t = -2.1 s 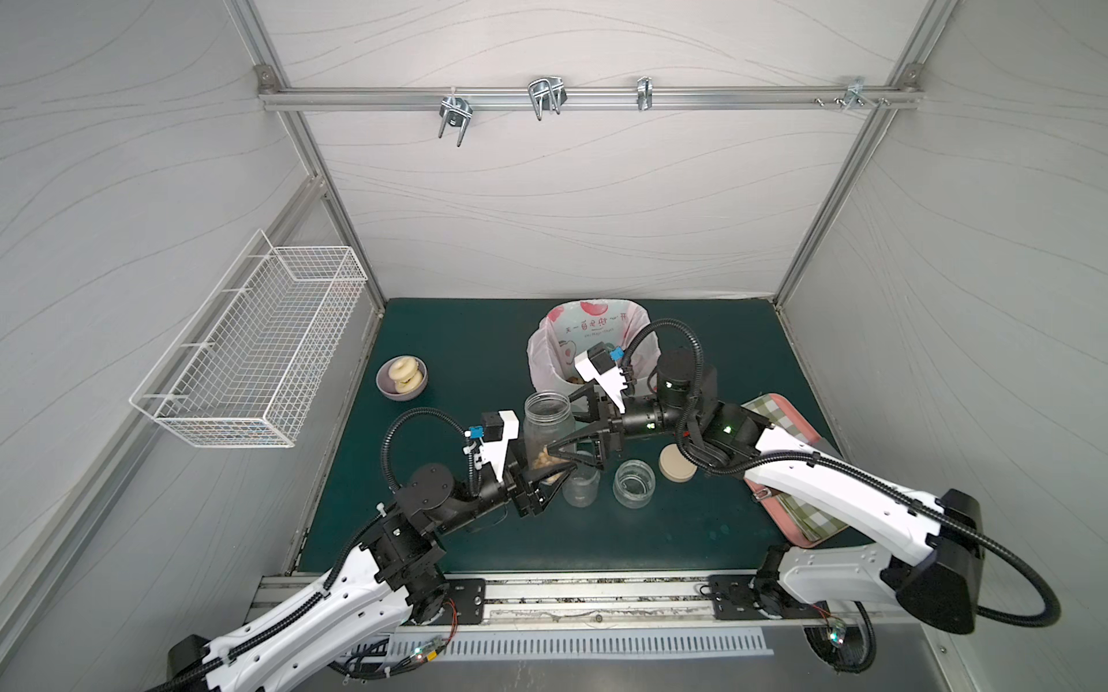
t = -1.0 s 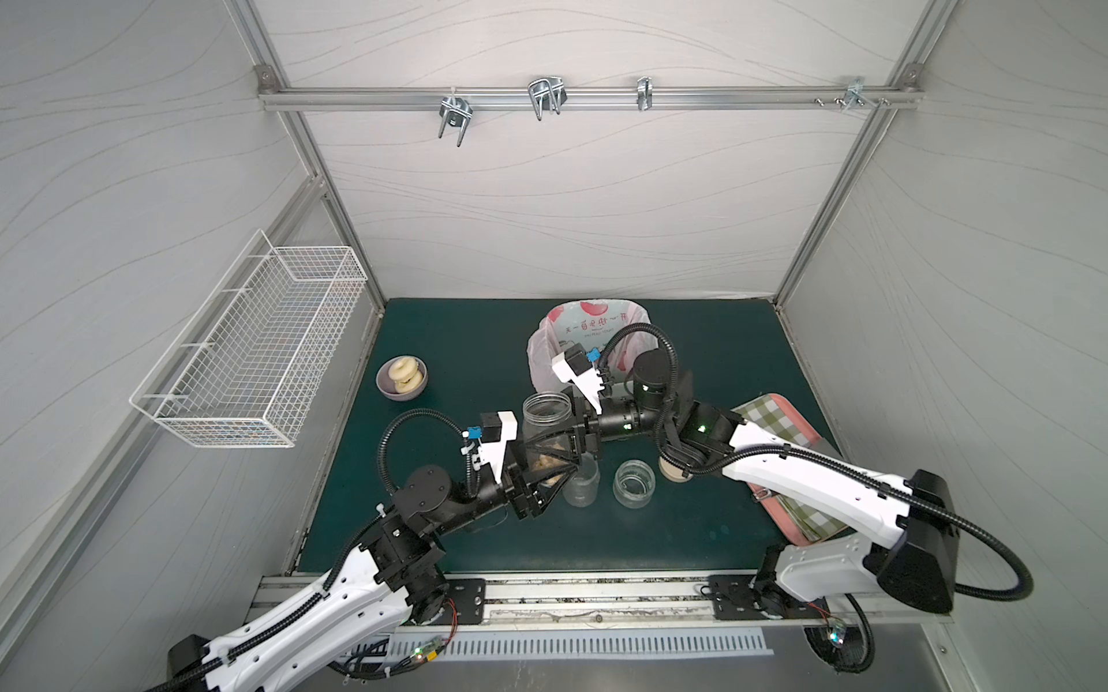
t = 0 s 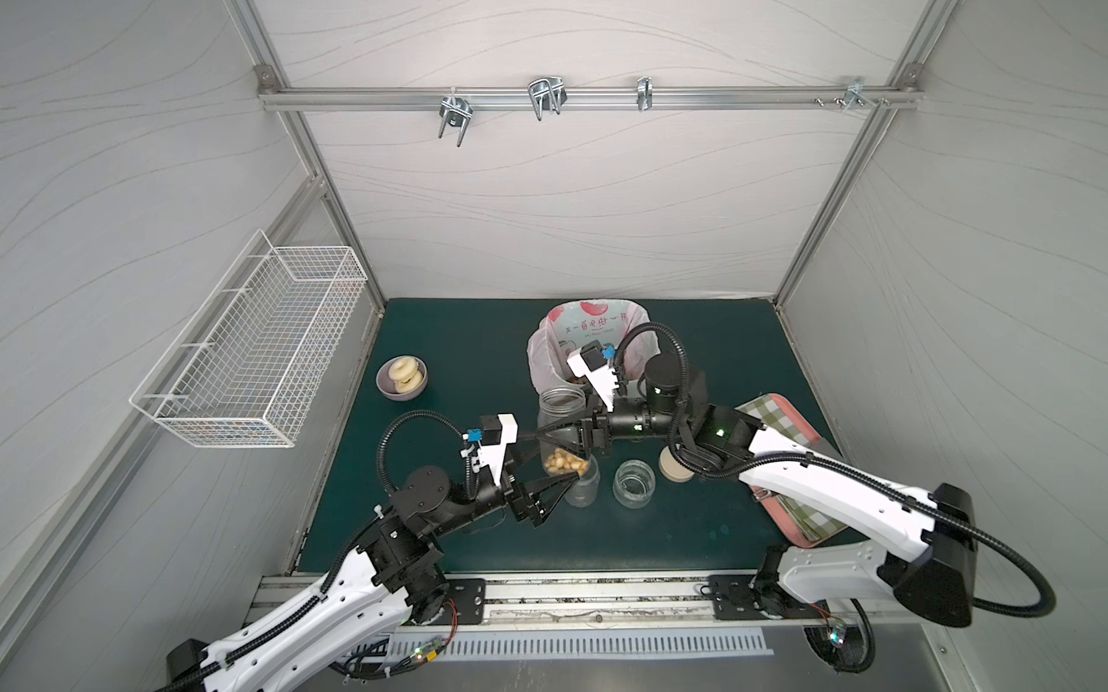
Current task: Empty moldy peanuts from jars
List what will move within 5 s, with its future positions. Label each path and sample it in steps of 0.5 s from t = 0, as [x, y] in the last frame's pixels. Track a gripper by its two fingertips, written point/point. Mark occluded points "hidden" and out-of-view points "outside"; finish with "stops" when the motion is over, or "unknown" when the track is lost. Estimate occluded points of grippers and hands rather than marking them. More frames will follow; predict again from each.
clear plastic peanut jar: [563, 432] [614, 401] [654, 370] [653, 344] [659, 335] [655, 329] [651, 324] [647, 320] [643, 321] [641, 322] [680, 330]
left gripper: [549, 436]/[578, 474] [546, 435]/[574, 471] [542, 434]/[571, 468] [535, 432]/[566, 466] [529, 431]/[560, 462] [524, 431]/[556, 463] stops
right gripper: [538, 434]/[552, 413] [590, 403]/[612, 387] [632, 374]/[660, 359] [637, 352]/[661, 334] [648, 349]/[659, 319] [644, 344]/[648, 312] [639, 339]/[637, 306] [635, 336]/[628, 301] [633, 337]/[623, 302] [632, 337]/[620, 303] [663, 343]/[663, 303]

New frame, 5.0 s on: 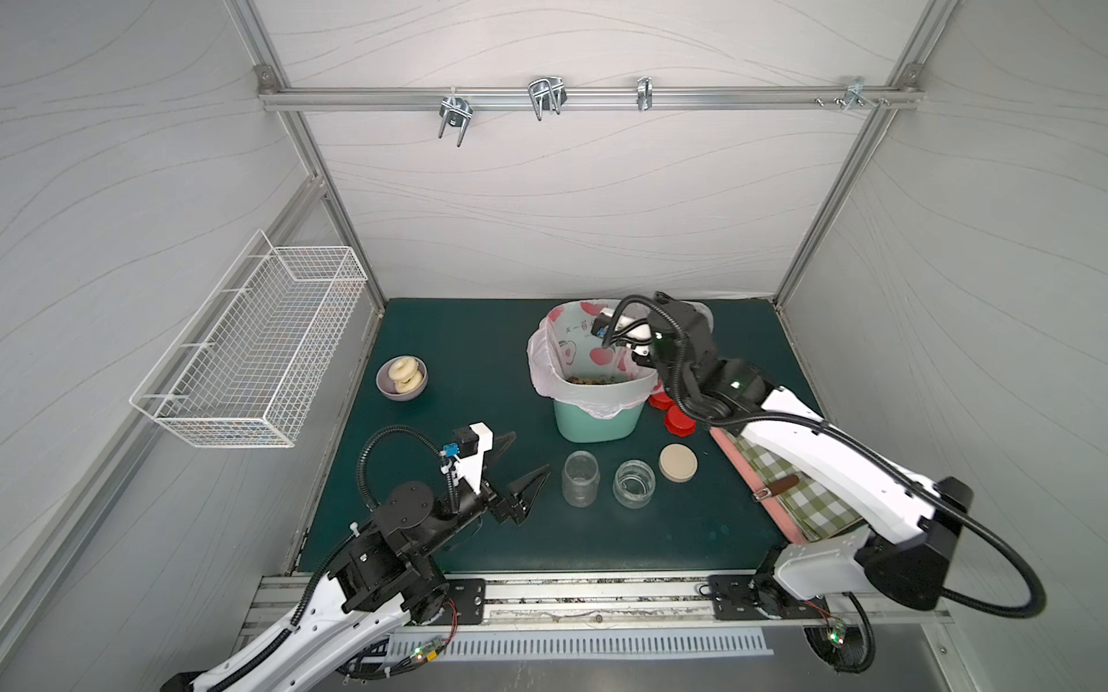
clear plastic peanut jar: [680, 330] [675, 339] [673, 338] [672, 337] [668, 334] [667, 329] [663, 325] [653, 324] stops
left gripper: [516, 432]/[549, 465] [521, 432]/[554, 464] [519, 439]/[544, 450] [518, 445]/[535, 436] [507, 439]/[526, 427] stops
right gripper: [663, 343]/[663, 303] [660, 353]/[677, 318] [659, 352]/[673, 317] [658, 351]/[670, 317] [654, 348]/[661, 311] [653, 344]/[654, 304] [648, 341]/[642, 299] [637, 341]/[631, 301] stops

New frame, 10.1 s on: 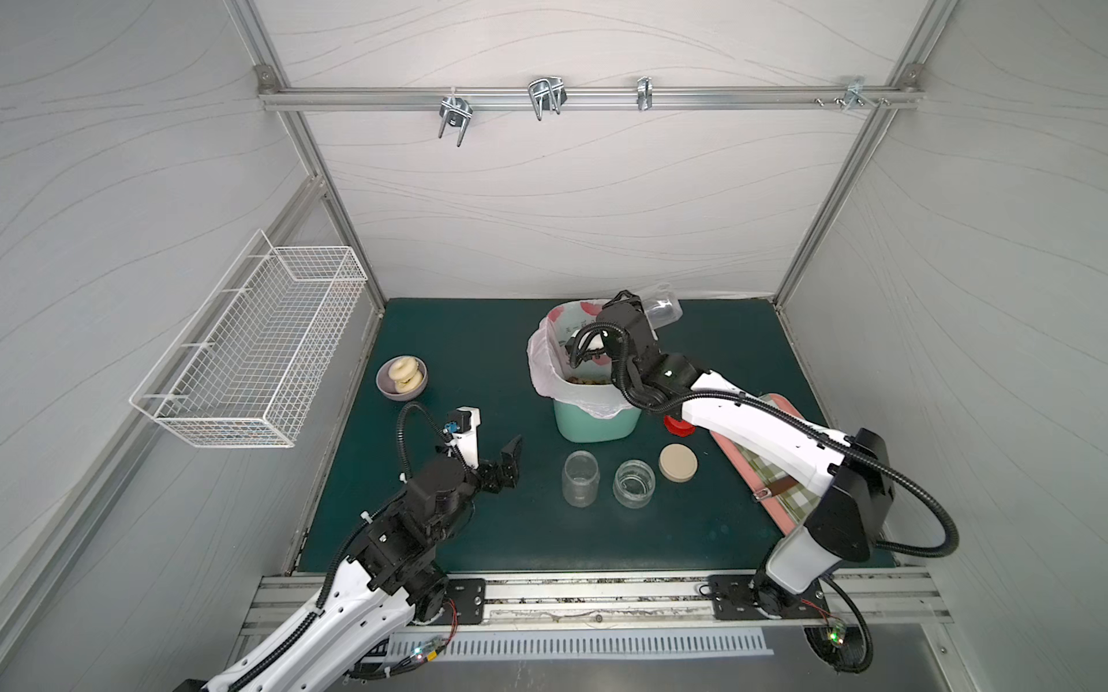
clear plastic peanut jar: [648, 315] [644, 315] [644, 311] [644, 307] [648, 312] [654, 318] [673, 329] [686, 343] [698, 375] [710, 405] [711, 431]
right gripper: [637, 329]/[623, 291] [635, 330]/[620, 292] [635, 325]/[618, 287] [635, 320]/[616, 282] [636, 325]/[623, 286] [640, 332]/[632, 292] [658, 343]/[656, 303] [668, 356]/[682, 320] [679, 386]/[706, 362] [694, 427]/[725, 401] [692, 448]/[726, 425]

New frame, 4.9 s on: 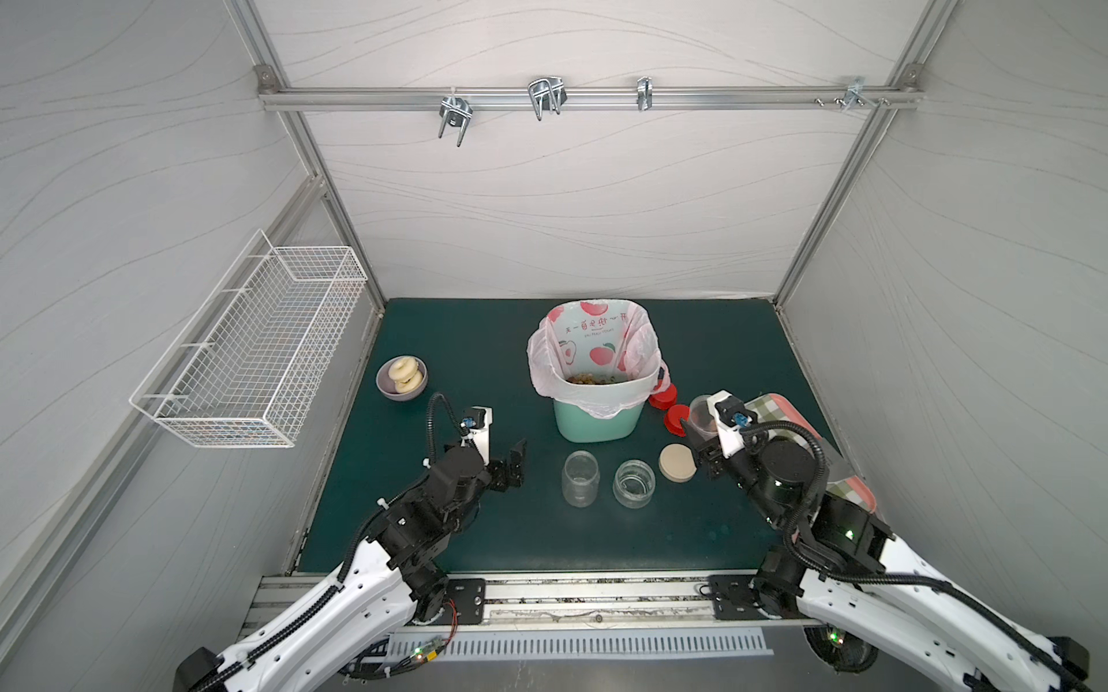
clear plastic peanut jar: [713, 427] [701, 446] [684, 386] [666, 345] [656, 317] [644, 313] [642, 315] [656, 351] [670, 387] [677, 416] [657, 417]
left gripper: [512, 450]/[525, 441] [512, 450]/[526, 439] [514, 445]/[532, 434] [509, 445]/[526, 434] [507, 445]/[525, 434] [505, 445]/[523, 434] [504, 445]/[523, 434] [503, 437]/[522, 427] [503, 430]/[522, 421] [509, 422]/[527, 415] [542, 416]/[559, 415]
right gripper: [696, 446]/[729, 422] [677, 455]/[713, 438] [665, 400]/[696, 377] [650, 359]/[654, 324] [646, 330]/[634, 291] [635, 325]/[618, 287] [634, 327]/[616, 291] [645, 365]/[643, 328] [656, 404]/[669, 366] [662, 435]/[688, 396] [649, 439]/[672, 398]

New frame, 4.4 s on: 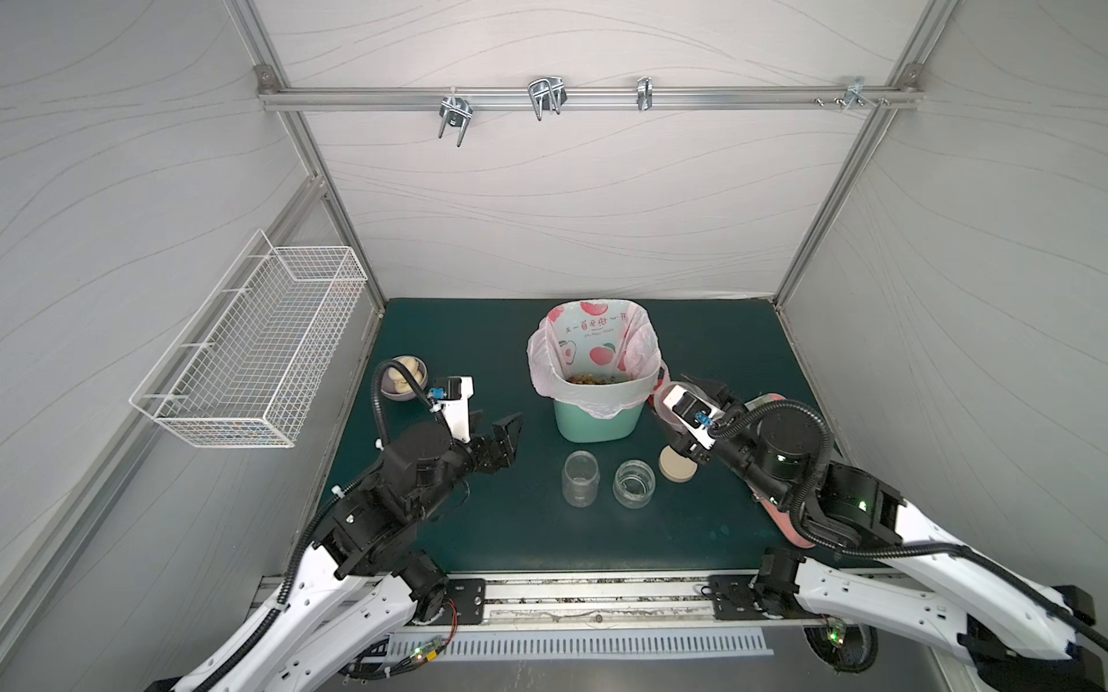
clear plastic peanut jar: [680, 415] [661, 417] [642, 419] [626, 420] [625, 419] [620, 417] [620, 417] [616, 417] [585, 429] [549, 441] [537, 460]
left gripper: [502, 424]/[521, 415] [535, 417]/[553, 415] [569, 410]/[584, 415] [598, 404]/[611, 417] [608, 401]/[618, 424] [611, 401]/[618, 427] [611, 401]/[616, 429] [604, 403]/[606, 431] [573, 415]/[568, 443] [538, 426]/[530, 457] [542, 446]/[525, 483]
right gripper: [665, 434]/[691, 396] [652, 439]/[675, 397] [639, 443]/[660, 399] [628, 446]/[647, 400] [625, 446]/[646, 400] [618, 445]/[639, 398] [616, 453]/[646, 393] [620, 460]/[653, 393] [625, 445]/[661, 407] [635, 431]/[675, 407] [639, 426]/[682, 403]

